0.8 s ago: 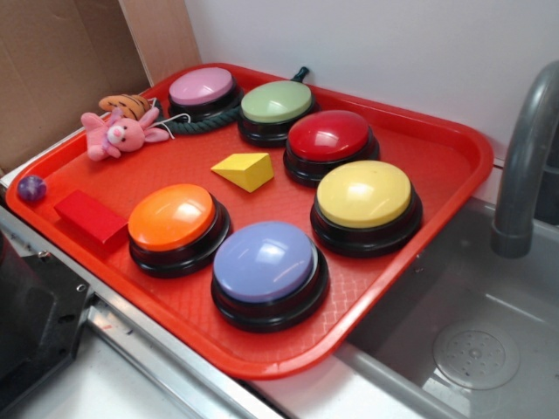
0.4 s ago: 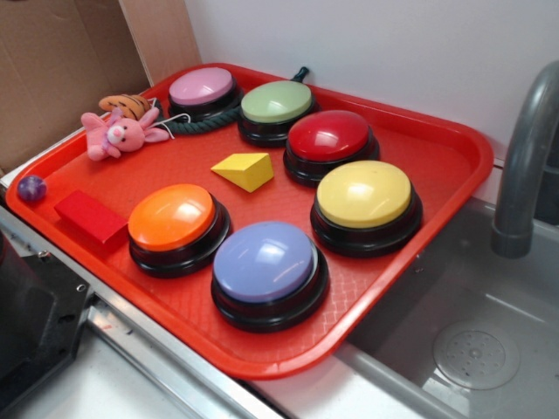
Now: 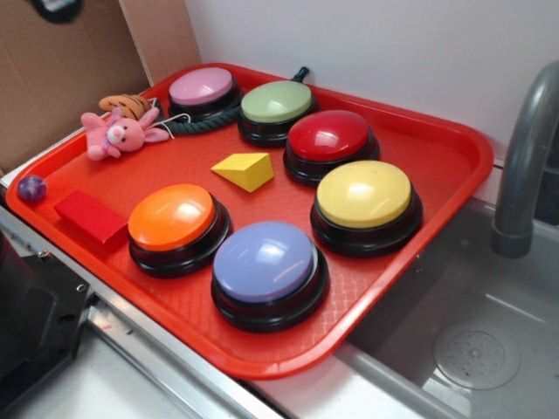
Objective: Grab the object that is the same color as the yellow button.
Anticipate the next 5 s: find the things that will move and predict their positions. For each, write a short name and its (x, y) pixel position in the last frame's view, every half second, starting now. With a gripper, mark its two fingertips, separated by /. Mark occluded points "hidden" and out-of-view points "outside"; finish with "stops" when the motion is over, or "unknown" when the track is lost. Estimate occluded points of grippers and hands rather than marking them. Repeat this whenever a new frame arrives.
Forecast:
yellow wedge block: (245, 170) (245, 170) (245, 170) (245, 170) (245, 170) (245, 170) (245, 170) (245, 170) (234, 153) (221, 131) (212, 118)
robot's right gripper: outside/(75, 9) (172, 20)/(174, 57) (236, 69)/(208, 109) (257, 102)/(218, 139) (253, 116)/(209, 154) (258, 127)/(213, 167) (267, 145)/(220, 183) (276, 154)/(227, 192) (274, 166)/(238, 193) (269, 162)/(237, 188) (213, 98)/(202, 123)

